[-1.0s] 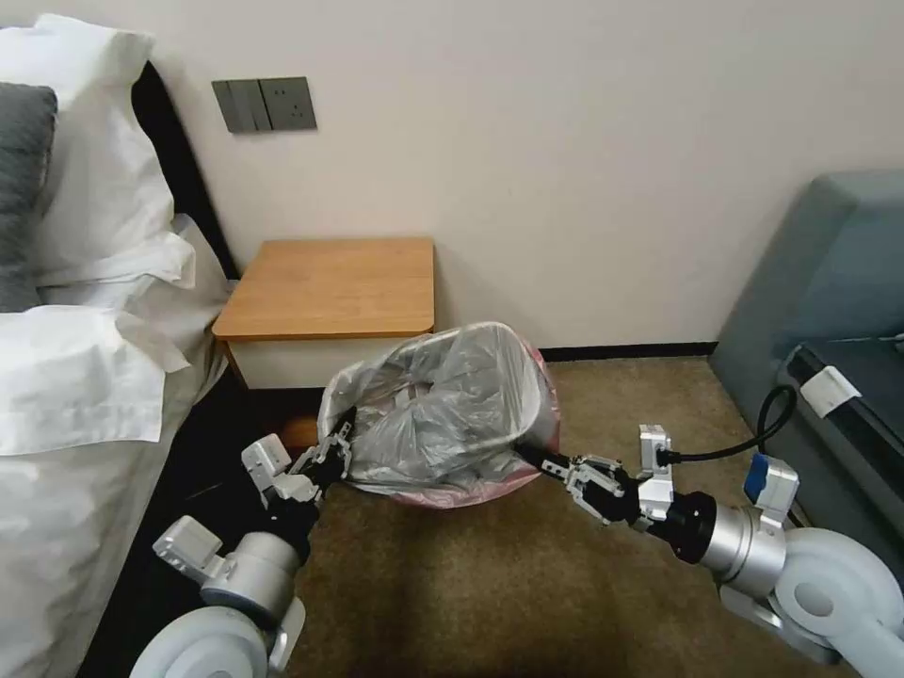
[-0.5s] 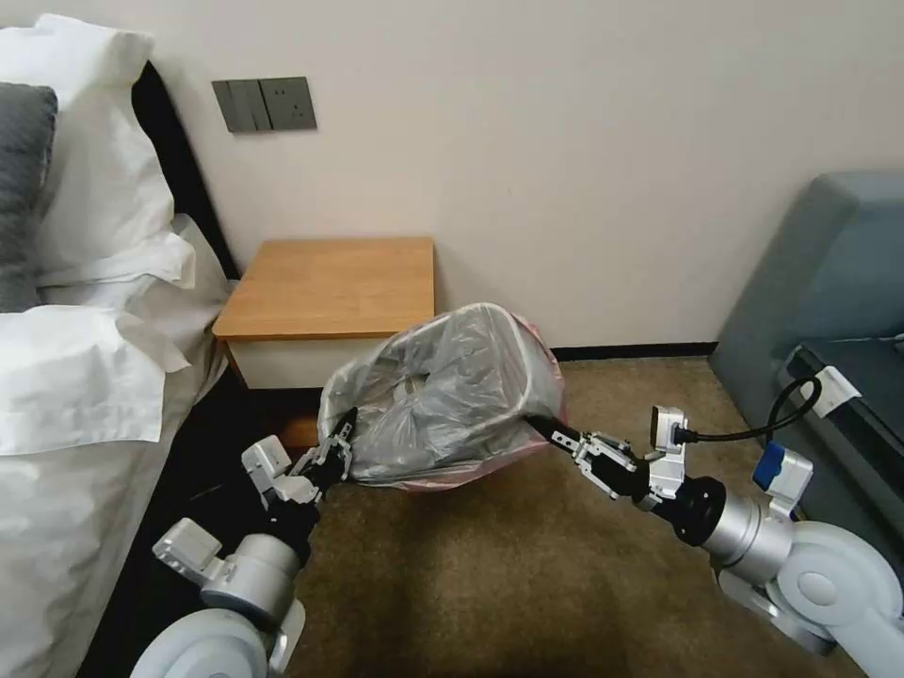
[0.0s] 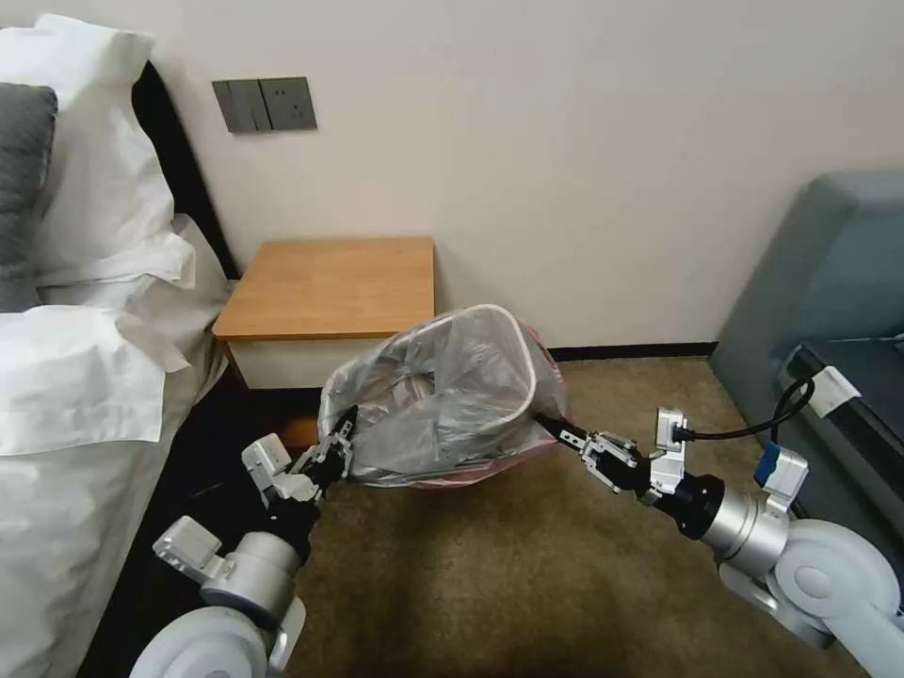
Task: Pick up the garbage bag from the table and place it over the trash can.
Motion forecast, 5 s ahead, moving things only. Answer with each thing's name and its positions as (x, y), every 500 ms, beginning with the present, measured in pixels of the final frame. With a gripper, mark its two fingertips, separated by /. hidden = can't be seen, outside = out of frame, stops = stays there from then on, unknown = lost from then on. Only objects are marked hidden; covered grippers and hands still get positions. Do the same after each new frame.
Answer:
translucent garbage bag: (445, 400) (446, 401) (451, 408) (433, 413) (422, 419) (422, 422) (423, 420) (425, 415) (429, 418) (430, 418) (428, 428)
small trash can: (431, 397) (434, 398) (439, 404) (429, 412) (422, 419) (422, 422) (423, 420) (425, 415) (429, 418) (430, 418) (428, 428)
robot's left gripper: (353, 410)/(355, 408) (353, 409)/(356, 407) (357, 407)/(360, 405) (352, 404)/(355, 403) (337, 398)/(341, 397) (337, 394)/(341, 394) (340, 386)/(345, 386) (343, 381)/(348, 381) (347, 382)/(352, 382) (351, 380)/(356, 380) (344, 383)/(349, 383)
robot's right gripper: (542, 418)/(542, 418) (551, 422)/(551, 422) (565, 451)/(561, 464) (634, 410)/(613, 447) (532, 349)/(503, 401) (416, 406)/(413, 418) (391, 420)/(391, 420) (391, 418)/(391, 418) (398, 409)/(398, 409) stops

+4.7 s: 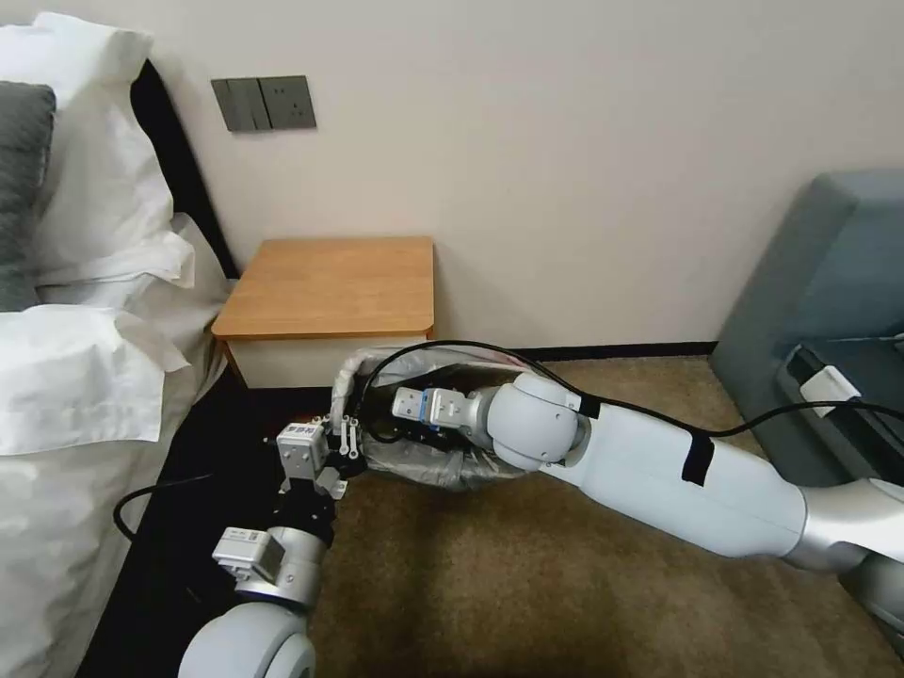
translucent garbage bag: (431, 417) (426, 436) (422, 456) (423, 480) (433, 512) (442, 535) (445, 537) (443, 527) stops
small trash can: (431, 417) (426, 435) (421, 454) (422, 478) (431, 510) (440, 533) (443, 534) (439, 524) stops
robot's left gripper: (352, 380)/(357, 380) (342, 388)/(346, 388) (336, 414)/(340, 413) (343, 465)/(347, 463) (345, 495)/(349, 494) (367, 512)/(370, 510) (367, 516)/(377, 514) (341, 502)/(385, 496) (302, 460)/(366, 458) (271, 440)/(346, 441) (203, 498)/(283, 487)
robot's right gripper: (399, 409)/(399, 409) (399, 412)/(399, 412) (446, 385)/(445, 386) (608, 376)/(571, 393) (619, 388)/(546, 416) (621, 380)/(547, 407) (625, 379)/(549, 406) (622, 381)/(546, 409) (640, 399)/(563, 421) (687, 442)/(608, 447) (721, 455)/(636, 456)

